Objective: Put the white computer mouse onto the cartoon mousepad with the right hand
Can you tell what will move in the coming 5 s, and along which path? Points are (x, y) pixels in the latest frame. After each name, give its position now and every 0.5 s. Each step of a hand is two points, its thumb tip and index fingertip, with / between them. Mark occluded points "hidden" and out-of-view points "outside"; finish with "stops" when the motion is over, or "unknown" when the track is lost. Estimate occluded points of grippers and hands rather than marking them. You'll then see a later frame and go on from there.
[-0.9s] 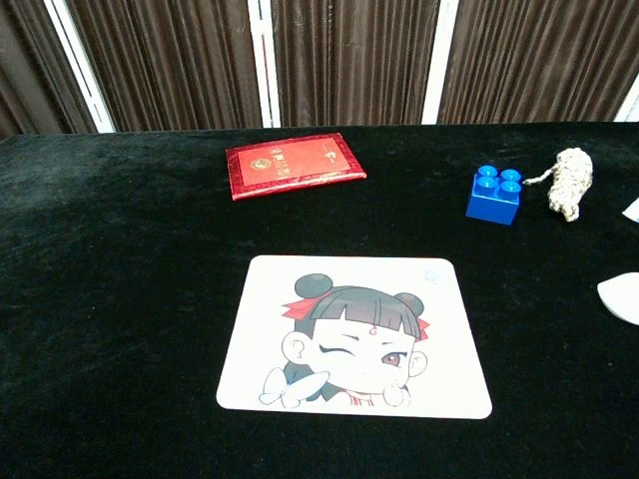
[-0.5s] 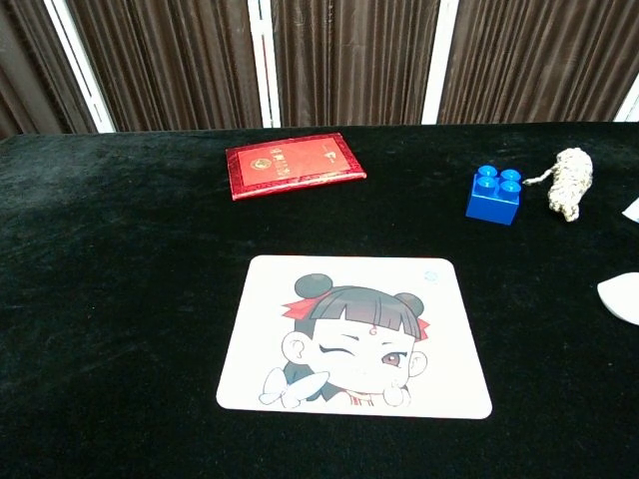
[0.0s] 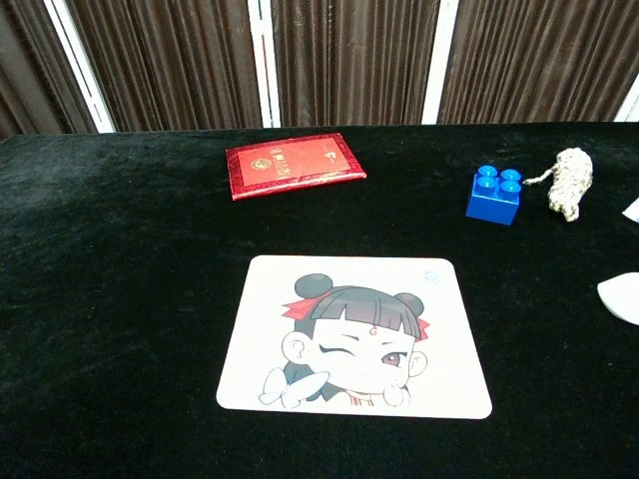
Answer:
white computer mouse: (631, 298) (631, 298) (631, 298) (631, 298) (632, 299) (628, 297) (597, 269) (508, 235) (401, 252) (348, 302) (355, 323)
right robot hand: outside outside outside (637, 309)/(614, 253) (637, 321)/(614, 269) (632, 324)/(608, 278) (599, 297)/(570, 249) (514, 268)/(474, 221) (417, 285)/(366, 245) (370, 333)/(314, 298) (380, 354)/(320, 318)

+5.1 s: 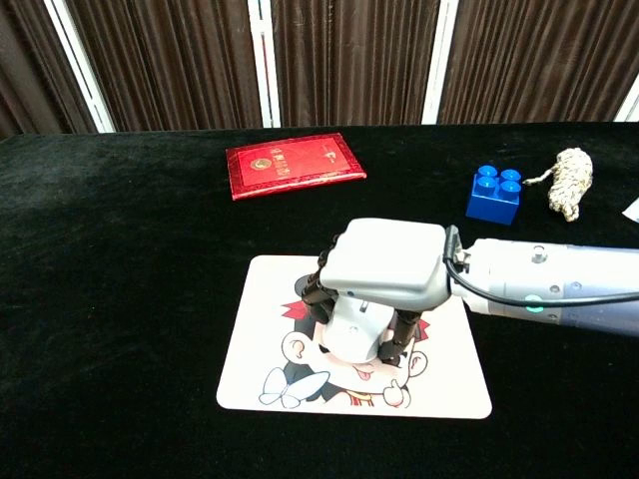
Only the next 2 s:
right robot hand: (383, 357)/(323, 320) (385, 341)/(300, 294) (438, 296)/(353, 232) (494, 252)/(423, 177) outside

